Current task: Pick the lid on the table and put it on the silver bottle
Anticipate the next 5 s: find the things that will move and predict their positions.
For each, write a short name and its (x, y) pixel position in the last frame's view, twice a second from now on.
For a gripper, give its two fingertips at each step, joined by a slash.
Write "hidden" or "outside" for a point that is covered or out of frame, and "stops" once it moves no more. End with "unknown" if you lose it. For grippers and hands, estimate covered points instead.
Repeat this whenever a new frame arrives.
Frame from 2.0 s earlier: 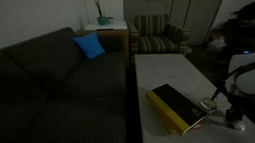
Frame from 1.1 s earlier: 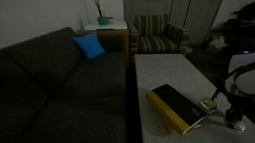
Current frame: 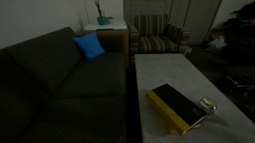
round silver lid: hidden hidden (236, 85) (225, 90) (223, 94) (217, 95) (211, 96) (211, 99) (213, 99) (214, 101) (216, 102)
squat silver bottle: (208, 106) (208, 106) (208, 106) (208, 106) (208, 106) (208, 106) (208, 106) (208, 106) (210, 107) (212, 108) (213, 109)
gripper: outside/(253, 118) outside/(250, 105) (238, 80)/(226, 84) (225, 84)/(215, 89) (224, 89)/(215, 93) (221, 89)/(211, 93) (213, 92)/(204, 96) (212, 96)/(203, 99) (214, 96)/(205, 99) (216, 98)/(207, 101) (217, 100)/(209, 103)

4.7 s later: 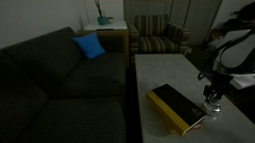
round silver lid: (215, 102) (217, 103) (218, 104) (221, 105) (223, 106) (221, 105) (219, 104) (219, 104) (220, 106) (221, 107) (222, 108)
squat silver bottle: (212, 108) (214, 110) (215, 111) (216, 111) (217, 111) (217, 111) (216, 111) (216, 112) (217, 112) (218, 113) (219, 113)
gripper: (217, 99)/(208, 102) (218, 100)/(209, 103) (220, 102)/(211, 105) (226, 103)/(216, 106) (225, 103)/(215, 106) (223, 102)/(214, 106) (222, 101)/(212, 104) (220, 102)/(211, 105) (221, 103)/(212, 106) (222, 103)/(213, 106) (225, 106)/(215, 109)

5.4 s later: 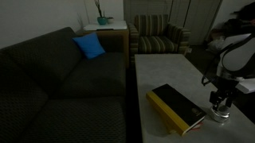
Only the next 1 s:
gripper: (227, 106)/(216, 110) (228, 104)/(215, 109) (240, 102)/(224, 106)

